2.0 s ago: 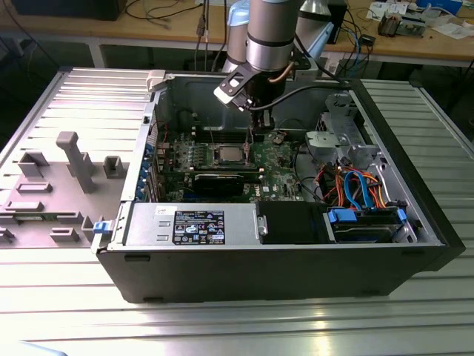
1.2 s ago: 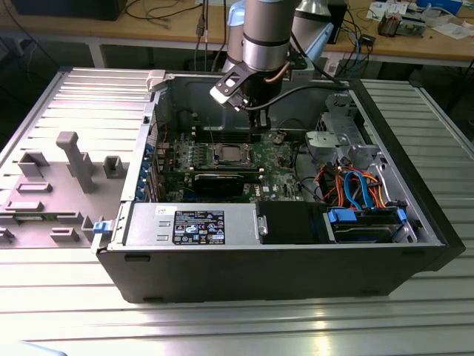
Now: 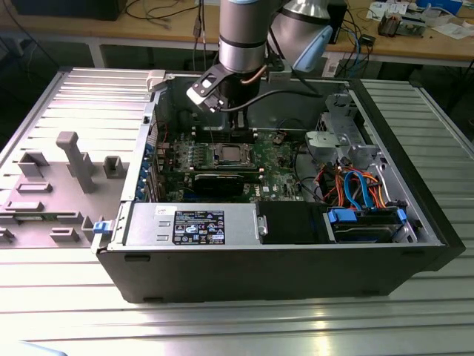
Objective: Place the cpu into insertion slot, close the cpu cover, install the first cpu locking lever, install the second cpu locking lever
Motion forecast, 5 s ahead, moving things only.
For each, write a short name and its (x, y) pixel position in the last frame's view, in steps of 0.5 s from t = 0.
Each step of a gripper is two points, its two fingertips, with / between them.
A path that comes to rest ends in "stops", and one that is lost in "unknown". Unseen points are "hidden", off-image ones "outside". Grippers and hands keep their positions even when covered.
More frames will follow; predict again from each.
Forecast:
gripper: (235, 141)/(235, 141) (228, 143)/(228, 143) (227, 143)/(227, 143) (227, 143)/(227, 143) (226, 144)/(226, 143) (225, 144)/(225, 143) (224, 144)/(224, 144) (220, 150)/(220, 149) (220, 153)/(220, 152) stops

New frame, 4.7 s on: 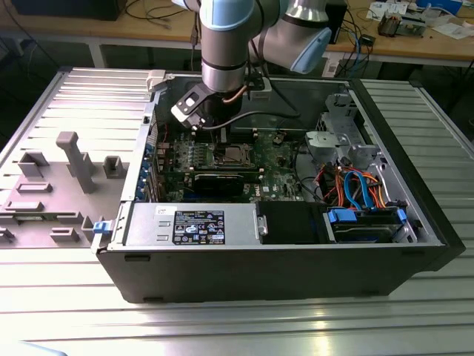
gripper: (220, 154)/(220, 153) (220, 154)/(220, 154) (220, 152)/(220, 151) (228, 152)/(228, 152) (230, 152)/(230, 152) (230, 152)/(230, 152) (233, 152)/(233, 152) (237, 152)/(237, 152) (241, 152)/(241, 152) (245, 152)/(245, 152) (246, 144)/(246, 144)

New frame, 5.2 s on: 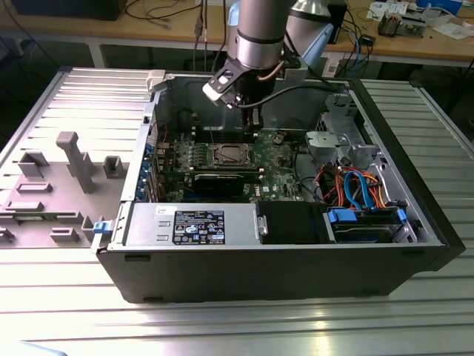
gripper: (246, 139)/(246, 139) (248, 130)/(247, 130) (248, 125)/(248, 125) (248, 125)/(248, 125) (248, 125)/(248, 125) (241, 125)/(241, 125) stops

